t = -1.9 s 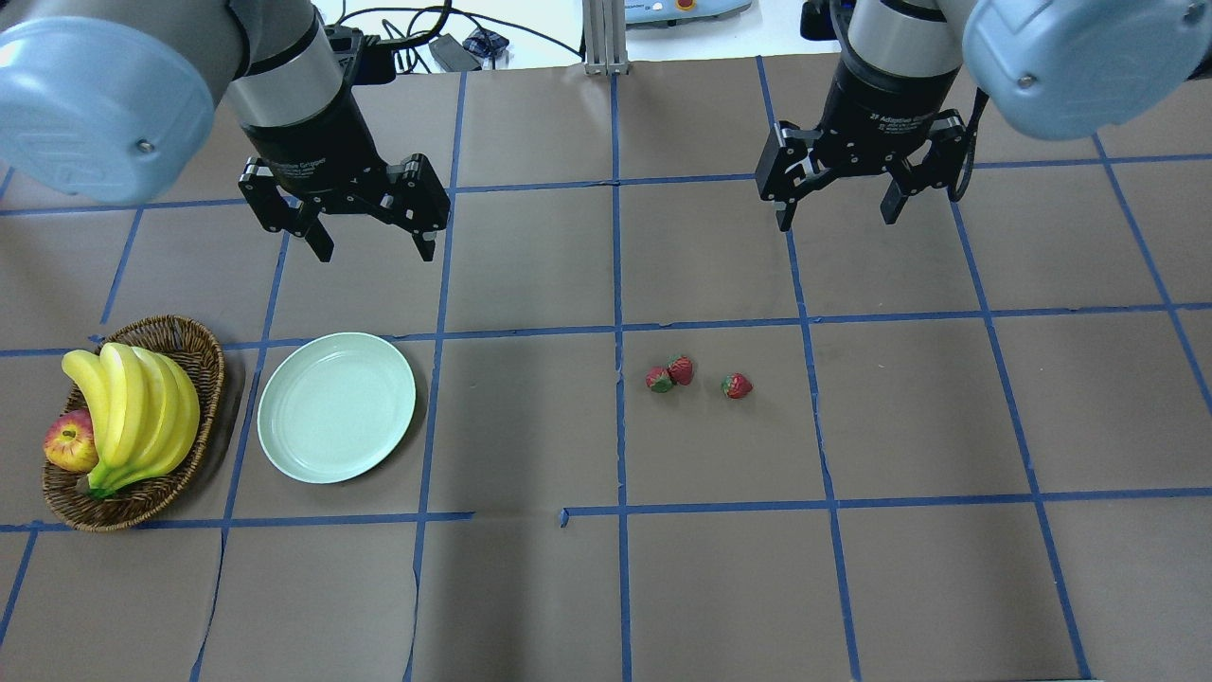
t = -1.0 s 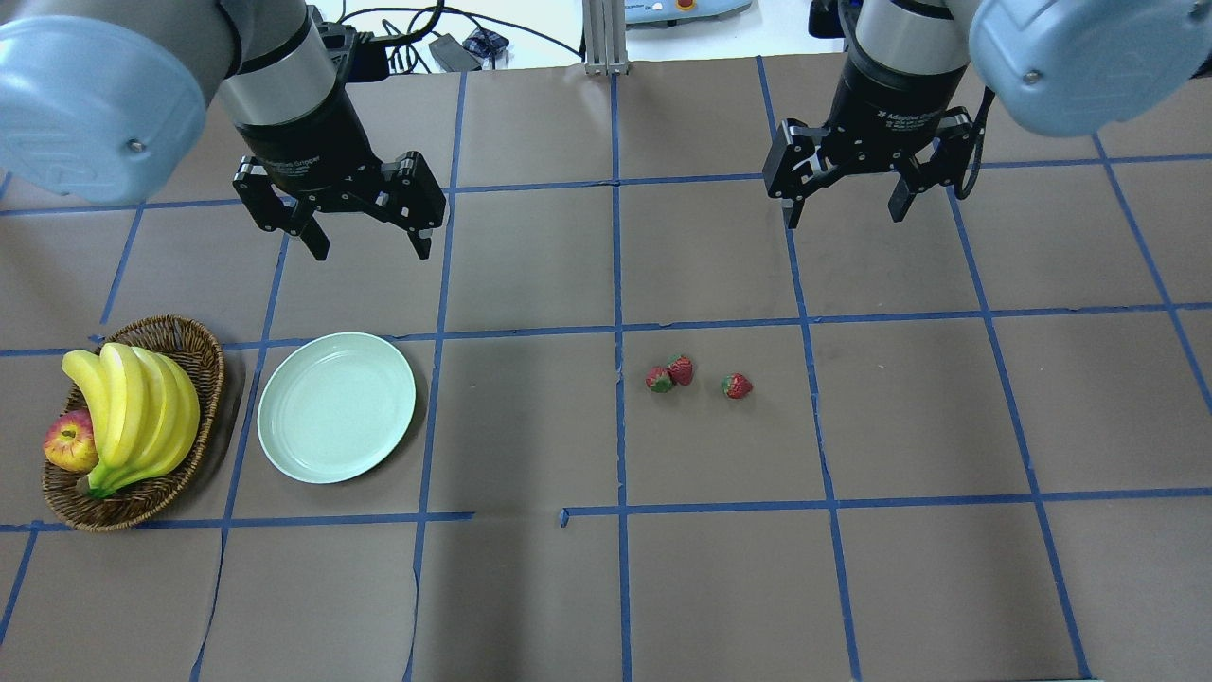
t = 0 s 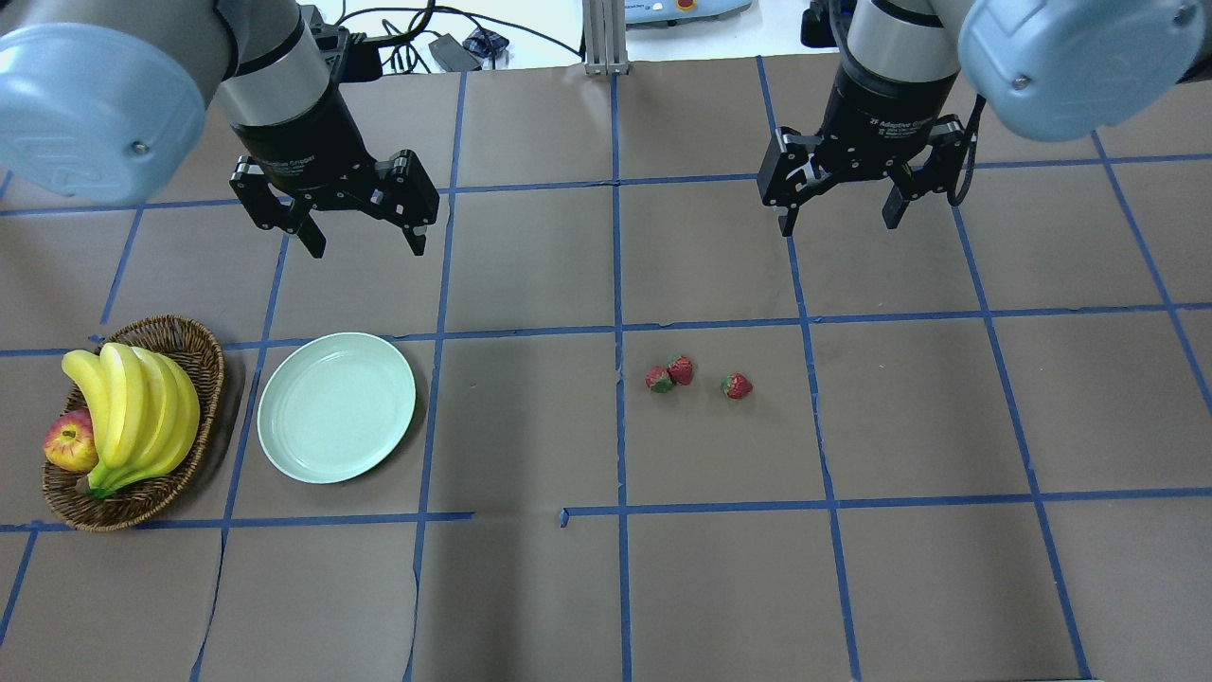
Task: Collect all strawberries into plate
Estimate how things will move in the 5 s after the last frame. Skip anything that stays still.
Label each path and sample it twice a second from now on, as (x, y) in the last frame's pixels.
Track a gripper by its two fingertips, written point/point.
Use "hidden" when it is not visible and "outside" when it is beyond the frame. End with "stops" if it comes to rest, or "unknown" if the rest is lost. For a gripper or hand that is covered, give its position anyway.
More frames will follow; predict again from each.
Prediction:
red strawberry: (737, 385) (737, 385) (737, 385) (737, 385) (737, 385) (737, 385) (742, 386) (739, 368) (728, 316) (658, 295) (577, 340)
robot's left gripper: (326, 251)/(417, 248) (326, 251)/(417, 248) (318, 251)/(408, 247) (320, 261)/(408, 257) (325, 272)/(412, 268) (326, 275)/(413, 271) (326, 280)/(413, 276) (323, 279)/(410, 276) (299, 270)/(384, 268) (271, 285)/(351, 280) (274, 289)/(354, 284)
robot's right gripper: (788, 229)/(883, 222) (765, 259)/(856, 251) (743, 291)/(824, 283) (730, 340)/(800, 333) (716, 372)/(781, 368) (716, 386)/(777, 382) (728, 391)/(763, 389) (731, 379)/(759, 378) (718, 314)/(748, 312) (619, 309)/(651, 304) (551, 353)/(580, 346)

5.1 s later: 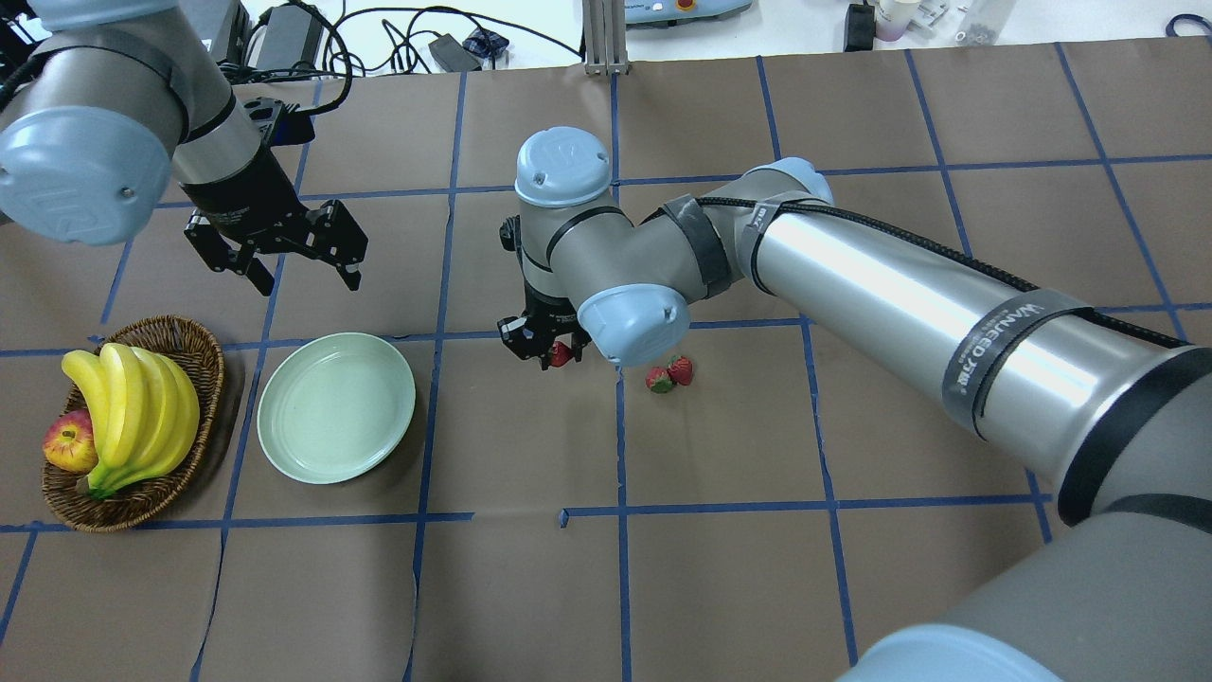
robot's left gripper: (275, 289)/(354, 284) (276, 289)/(355, 284) (276, 287)/(355, 282) (278, 281)/(357, 277) (287, 278)/(366, 275) (291, 280)/(370, 277) (294, 287)/(373, 284) (295, 290)/(374, 287) (300, 298)/(378, 296) (308, 305)/(386, 304) (310, 306)/(388, 305)
robot's right gripper: (547, 361)/(576, 354) (542, 379)/(576, 370) (527, 349)/(595, 329) (607, 323)/(669, 291) (660, 331)/(714, 294) (672, 340)/(726, 309) (665, 341)/(726, 320) (659, 328)/(725, 323) (662, 325)/(724, 347) (656, 344)/(712, 377) (660, 345)/(710, 378)

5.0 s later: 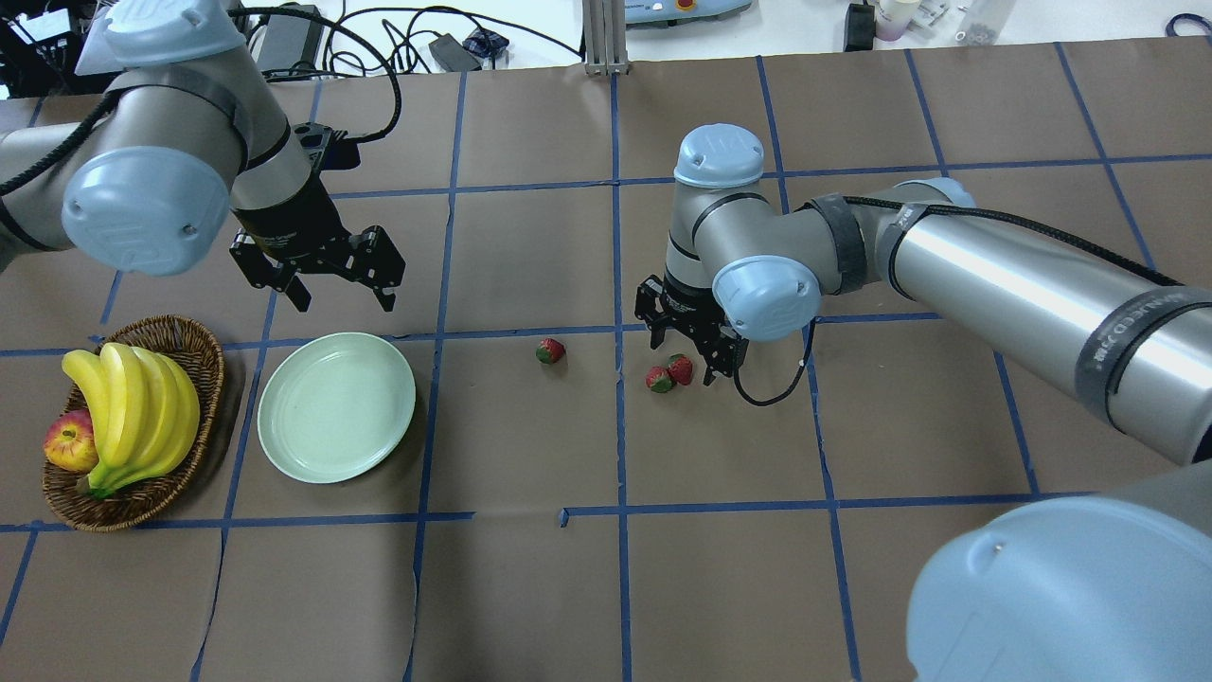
red strawberry: (680, 369) (680, 369) (681, 369) (682, 369) (686, 367) (687, 317) (628, 350) (587, 381) (581, 407) (581, 424) (581, 421)
robot's right gripper: (660, 345)/(710, 378) (664, 345)/(710, 377) (670, 348)/(712, 377) (674, 357)/(707, 381) (677, 359)/(696, 373) (680, 307)/(700, 321) (621, 324)/(645, 334) (573, 375)/(597, 382) (573, 397)/(598, 404) (550, 375)/(614, 391) (589, 357)/(659, 350)

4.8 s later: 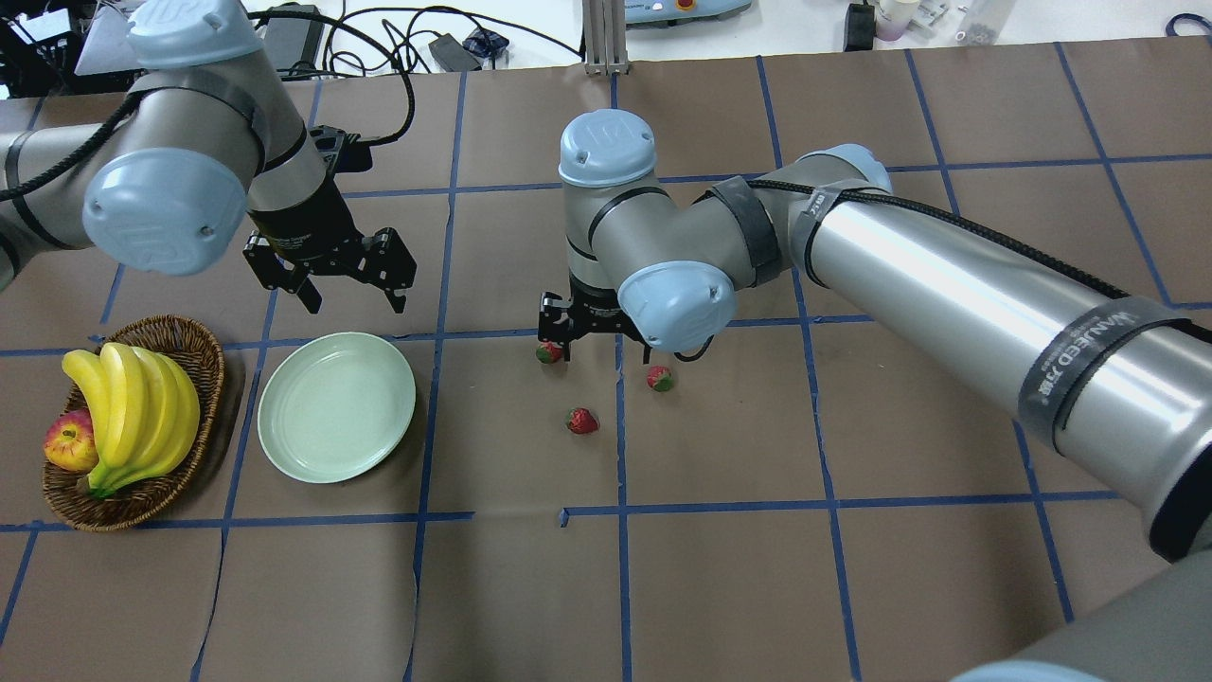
red strawberry with green top: (659, 379) (659, 379) (659, 379) (659, 378) (660, 377) (657, 354) (637, 315) (595, 338) (561, 365) (536, 389) (511, 413)
robot's left gripper: (321, 308)/(399, 306) (338, 309)/(416, 309) (348, 308)/(426, 308) (350, 307)/(428, 307) (351, 308)/(428, 308) (348, 300)/(425, 301) (317, 291)/(396, 292) (290, 292)/(370, 291) stops
robot's right gripper: (573, 355)/(644, 358) (611, 370)/(677, 347) (633, 385)/(694, 356) (645, 390)/(690, 367) (653, 390)/(682, 377) (655, 375)/(675, 365) (633, 326)/(656, 317) (568, 370)/(591, 362) (517, 419)/(540, 411) (503, 431)/(527, 422) (481, 405)/(545, 383)

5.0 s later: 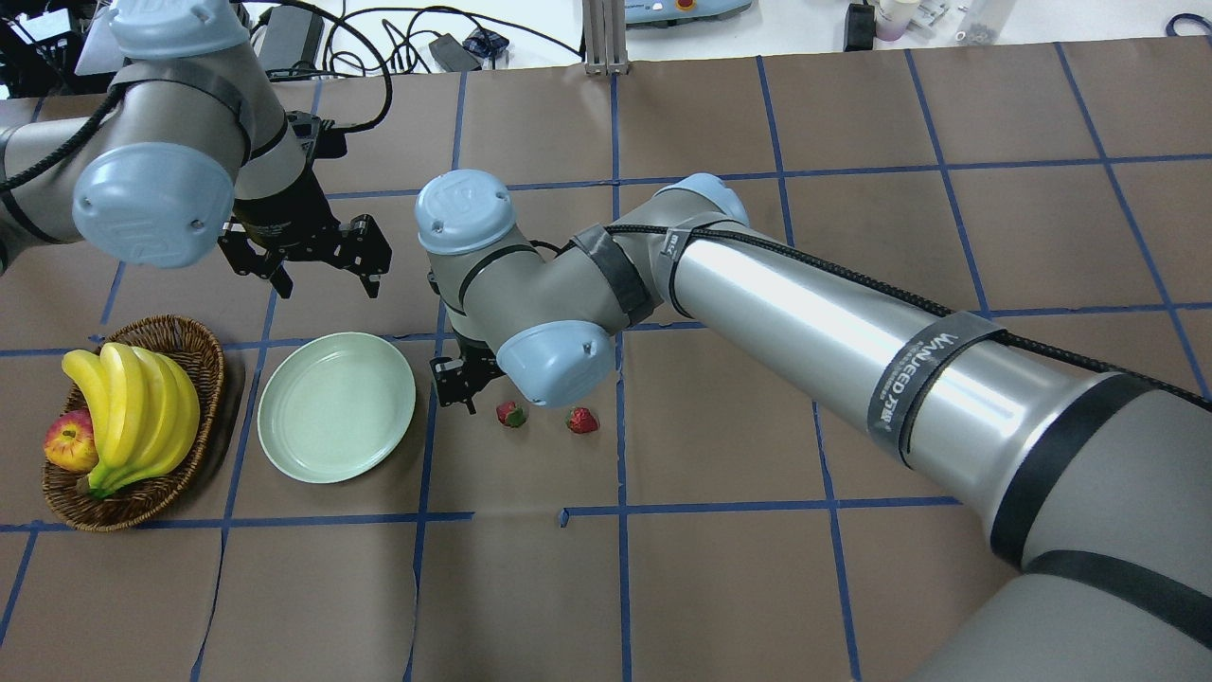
red strawberry with green top: (511, 413) (511, 413) (511, 413) (511, 413) (511, 413) (509, 413) (496, 399) (444, 372) (370, 371) (323, 378) (327, 365)
robot's left gripper: (293, 293)/(372, 291) (313, 298)/(393, 292) (392, 329)/(470, 316) (455, 378)/(526, 360) (470, 405)/(537, 387) (482, 419)/(533, 406) (489, 414)/(512, 409) (412, 369)/(437, 369) (320, 379)/(345, 381) (303, 381)/(345, 386) (323, 325)/(392, 327)
robot's right gripper: (481, 406)/(544, 384) (558, 332)/(635, 315) (688, 262)/(771, 244) (755, 237)/(843, 219) (761, 244)/(848, 226) (760, 248)/(847, 230) stops

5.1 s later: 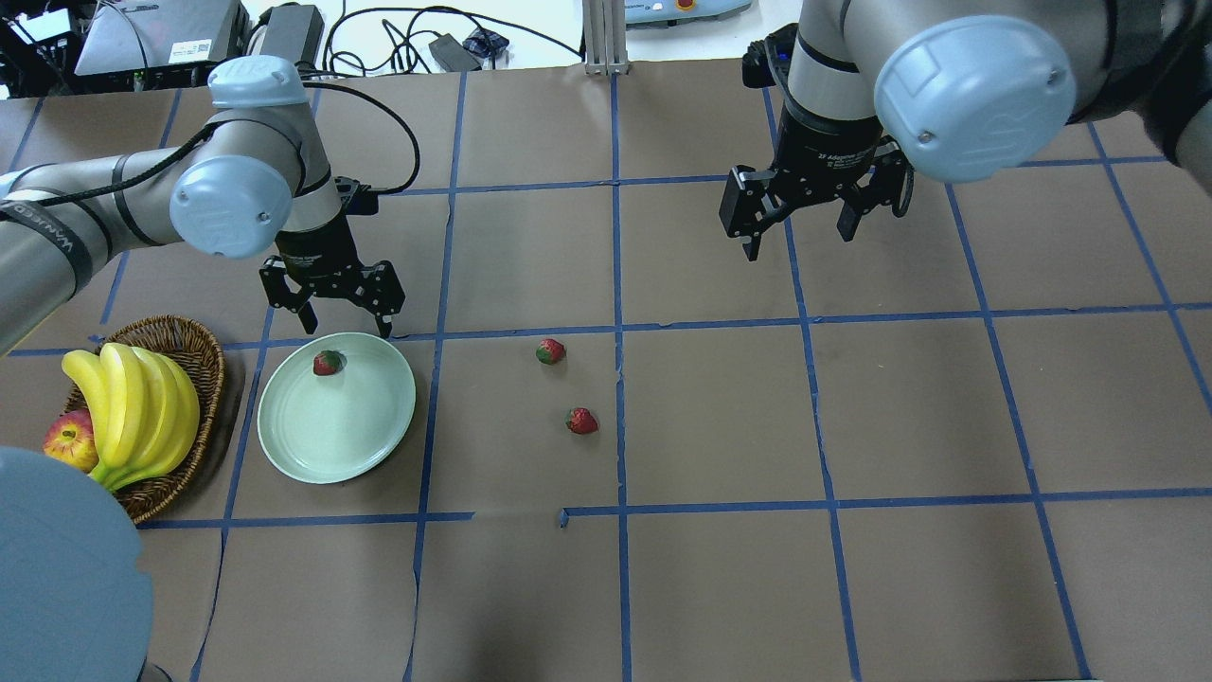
red strawberry: (549, 350) (549, 350) (549, 350) (549, 350) (552, 350) (529, 333) (431, 329) (349, 360) (310, 389) (303, 391) (297, 392)
robot's left gripper: (340, 317)/(408, 316) (431, 305)/(496, 294) (510, 329)/(567, 311) (530, 354)/(582, 338) (541, 361)/(573, 351) (525, 344)/(548, 340) (428, 334)/(451, 334) (342, 364)/(365, 369) (315, 376)/(353, 385) (364, 345)/(422, 351) (479, 371)/(538, 361)

